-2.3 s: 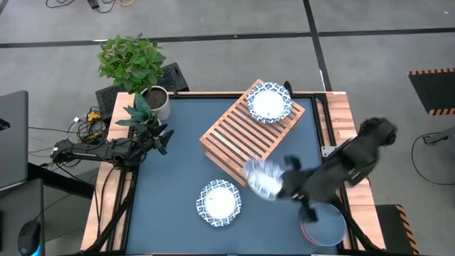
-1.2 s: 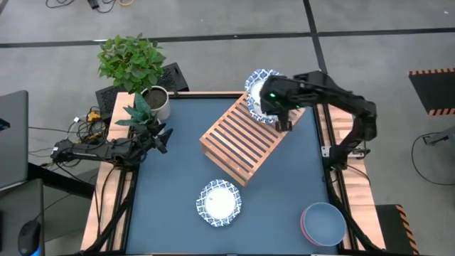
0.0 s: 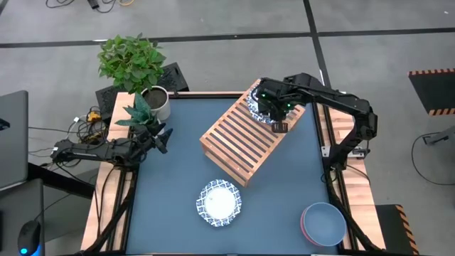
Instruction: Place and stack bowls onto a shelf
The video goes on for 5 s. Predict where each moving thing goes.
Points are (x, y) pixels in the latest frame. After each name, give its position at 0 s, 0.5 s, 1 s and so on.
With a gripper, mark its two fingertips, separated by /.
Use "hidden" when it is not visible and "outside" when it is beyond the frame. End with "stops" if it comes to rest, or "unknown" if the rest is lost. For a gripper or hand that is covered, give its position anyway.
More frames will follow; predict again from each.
blue-and-white patterned bowl: (219, 203) (219, 203) (219, 203) (219, 203) (219, 203) (221, 205) (222, 208) (220, 212) stops
right gripper: (265, 110)/(269, 117) (262, 117)/(270, 124) (248, 150)/(255, 158) (233, 183)/(241, 192) (222, 209)/(229, 220) (221, 208)/(229, 220) (220, 208)/(229, 220) (222, 209)/(232, 219) (224, 211)/(235, 220) (225, 213)/(236, 221) (227, 215)/(237, 223)

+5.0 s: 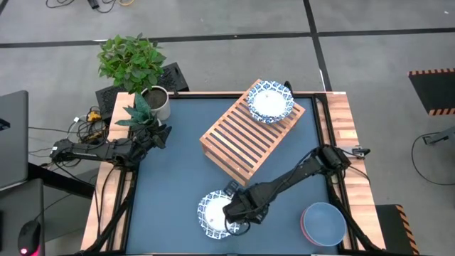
blue-and-white patterned bowl: (220, 214) (219, 214) (211, 216) (211, 216) (207, 218) (205, 221) (203, 216) (228, 156) (253, 96) (265, 82) (265, 95)
left gripper: (166, 124)/(171, 127) (166, 124)/(171, 126) (165, 124)/(171, 126) (165, 124)/(171, 126) (165, 124)/(171, 126) (165, 124)/(171, 126) (165, 124)/(171, 126) (167, 126)/(172, 129) (169, 127)/(174, 131) (173, 132)/(176, 136) (173, 132)/(176, 135)
right gripper: (227, 215)/(237, 223) (228, 215)/(237, 223) (223, 215)/(232, 223) (223, 216)/(231, 223) (220, 220)/(228, 225) (221, 223)/(227, 226) (220, 220)/(225, 223) (243, 167)/(245, 170) (265, 113)/(264, 116) (274, 99)/(272, 103) (269, 109)/(269, 113)

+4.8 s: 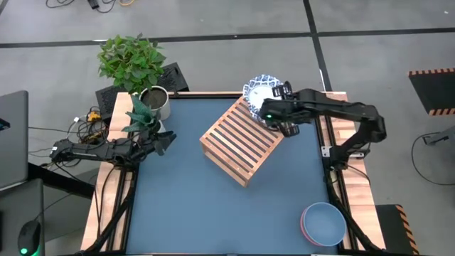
right gripper: (269, 108)/(269, 112) (269, 110)/(269, 114) (269, 111)/(272, 115) (269, 110)/(275, 117) (269, 107)/(277, 116) (286, 118)/(291, 127) (297, 151)/(305, 160) (309, 183)/(319, 192) (320, 216)/(333, 224) (321, 217)/(334, 225) (317, 216)/(331, 221)

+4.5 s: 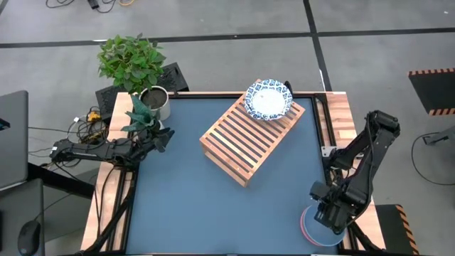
blue bowl: (324, 224) (318, 221) (313, 218) (310, 218) (308, 218) (306, 218) (305, 216) (305, 214) (311, 214) (298, 199) (278, 165)
green bowl: hidden hidden (312, 220) (311, 220) (309, 220) (308, 220) (307, 219) (309, 220) (321, 228) stops
red bowl: (321, 225) (317, 224) (314, 223) (312, 223) (311, 224) (309, 224) (308, 223) (309, 223) (318, 229) stops
right gripper: (321, 217)/(334, 225) (317, 216)/(331, 221) (314, 214)/(327, 218) (314, 216)/(327, 219) (316, 218)/(329, 221) (318, 220)/(330, 223) (319, 219)/(327, 221) (321, 218)/(327, 220) (327, 218)/(332, 220) (314, 201)/(318, 203) (290, 156)/(293, 154)

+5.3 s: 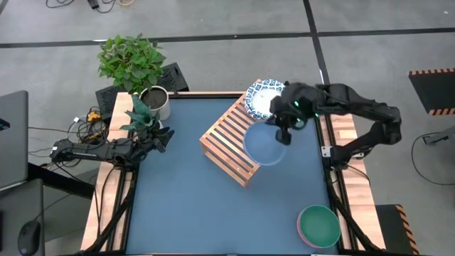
blue bowl: (266, 142) (251, 139) (242, 138) stops
right gripper: (275, 124)/(277, 121) (256, 123)/(257, 119) (246, 122)/(247, 118) (243, 123)/(248, 117) (248, 120)/(256, 115) (272, 137)/(281, 133) (297, 181)/(302, 180) (303, 215)/(296, 219) (306, 229)/(295, 236) stops

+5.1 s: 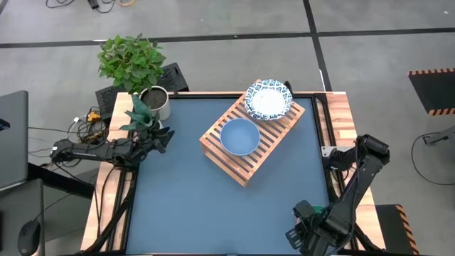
green bowl: (319, 226) (319, 226) (319, 226) (319, 226) (319, 226) (319, 225) (310, 215) (297, 201) (291, 193) (278, 187) (261, 154)
red bowl: (317, 228) (317, 228) (317, 228) (317, 228) (317, 228) hidden hidden hidden (287, 199) stops
right gripper: (306, 230)/(296, 237) (307, 232)/(297, 239) (308, 234)/(299, 241) (309, 236)/(301, 243) (309, 237)/(302, 242) (309, 237)/(304, 241) (302, 228)/(298, 233) (292, 216)/(289, 220) (290, 209)/(287, 213) (284, 200)/(282, 204) (273, 165)/(271, 170)

